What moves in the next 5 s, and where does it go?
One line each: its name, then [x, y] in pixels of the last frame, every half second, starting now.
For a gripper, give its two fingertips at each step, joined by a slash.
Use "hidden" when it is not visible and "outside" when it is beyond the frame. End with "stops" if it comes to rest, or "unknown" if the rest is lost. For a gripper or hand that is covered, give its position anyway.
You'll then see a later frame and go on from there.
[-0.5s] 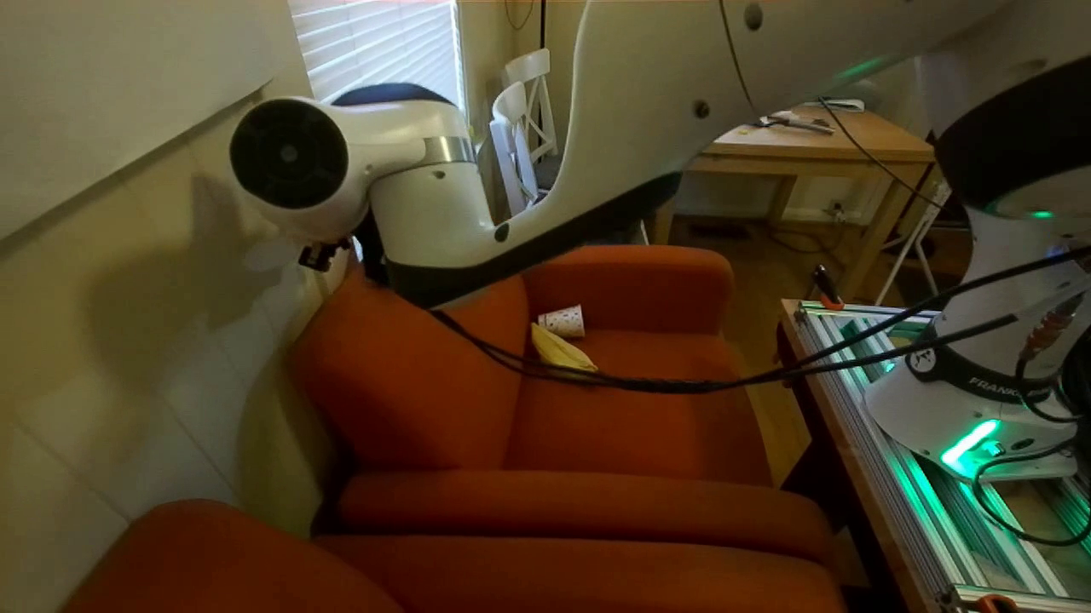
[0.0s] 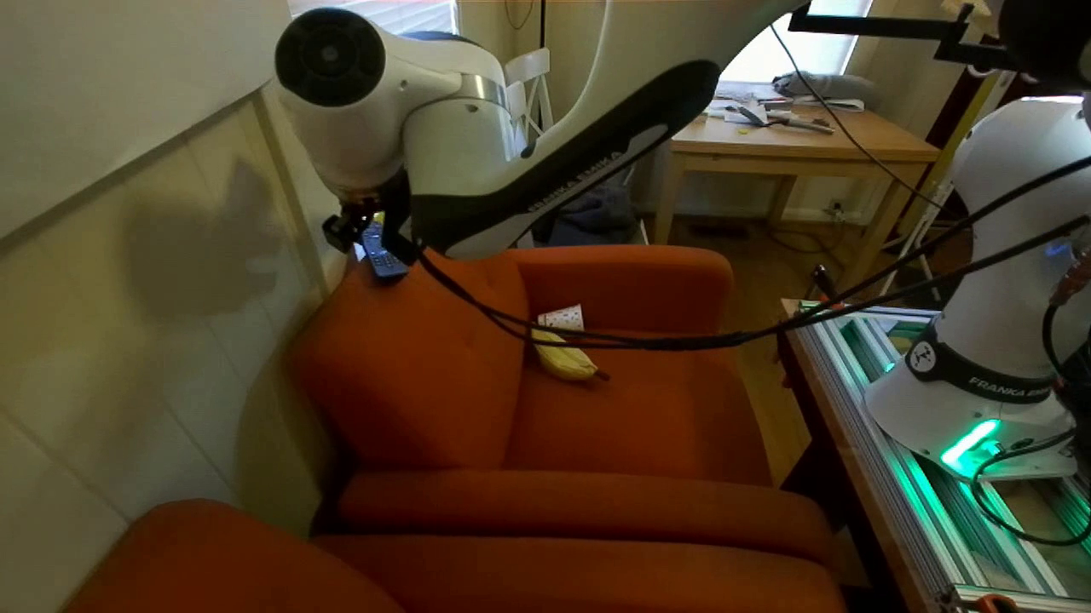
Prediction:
black remote control: [377, 249] [377, 249] [377, 249] [377, 249] [377, 249] [377, 249] [381, 250] [387, 246] [398, 250] [432, 273] [460, 291]
gripper: [393, 188]/[356, 235] [416, 215]/[371, 249] [409, 239]/[355, 256] [401, 243]/[345, 253] [403, 243]/[351, 257] [410, 245]/[361, 263] [401, 255]/[373, 267] [404, 253]/[380, 263] [417, 254]/[393, 266] [451, 274]/[428, 288] [485, 296]/[465, 313]

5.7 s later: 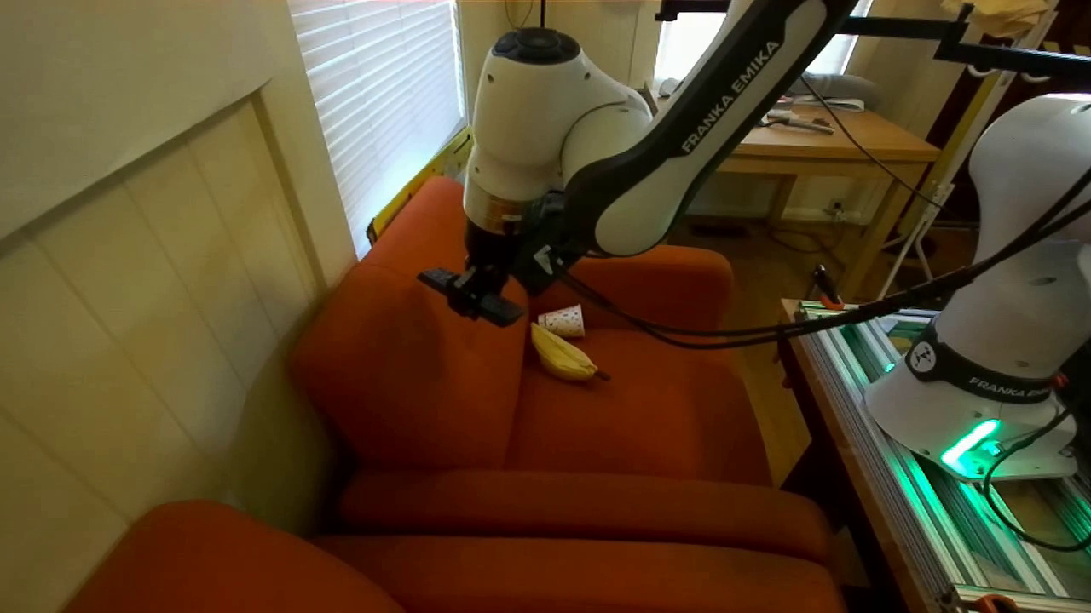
black remote control: [471, 296] [482, 330] [499, 375] [503, 407] [506, 437] [508, 466] [512, 478] [515, 489] stops
gripper: [491, 297]/[470, 315] [501, 328]/[484, 349] [520, 369]/[508, 395] [524, 410]/[516, 440] [530, 445]/[523, 476] [525, 457]/[518, 487] [526, 474]/[520, 504] [533, 480]/[528, 511] [532, 476]/[528, 507] [534, 451]/[525, 506] [522, 444]/[511, 499]

